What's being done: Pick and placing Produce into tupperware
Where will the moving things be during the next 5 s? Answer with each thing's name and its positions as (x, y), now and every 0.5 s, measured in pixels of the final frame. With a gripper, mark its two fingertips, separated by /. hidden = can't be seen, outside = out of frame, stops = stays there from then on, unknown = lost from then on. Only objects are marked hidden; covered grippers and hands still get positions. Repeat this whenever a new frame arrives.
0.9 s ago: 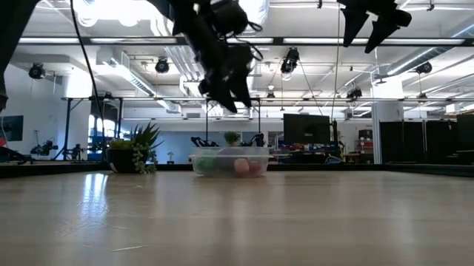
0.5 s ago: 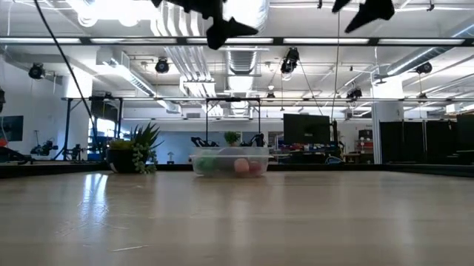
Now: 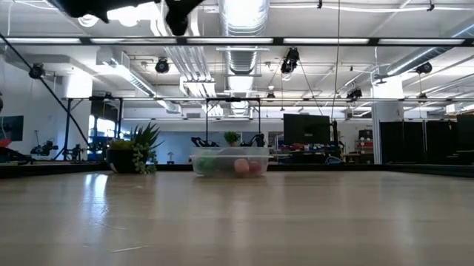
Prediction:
robot's left gripper: outside outside (137, 25)/outside (119, 38)/(98, 4) (124, 52)/(111, 21) (125, 81)/(115, 53) (123, 74)/(107, 42) (122, 76)/(104, 47) (123, 78)/(105, 49) stops
robot's right gripper: outside outside outside (354, 6)/(344, 38) (366, 26)/(356, 53) (367, 59)/(359, 84) (365, 63)/(358, 85) (367, 80)/(360, 101) stops

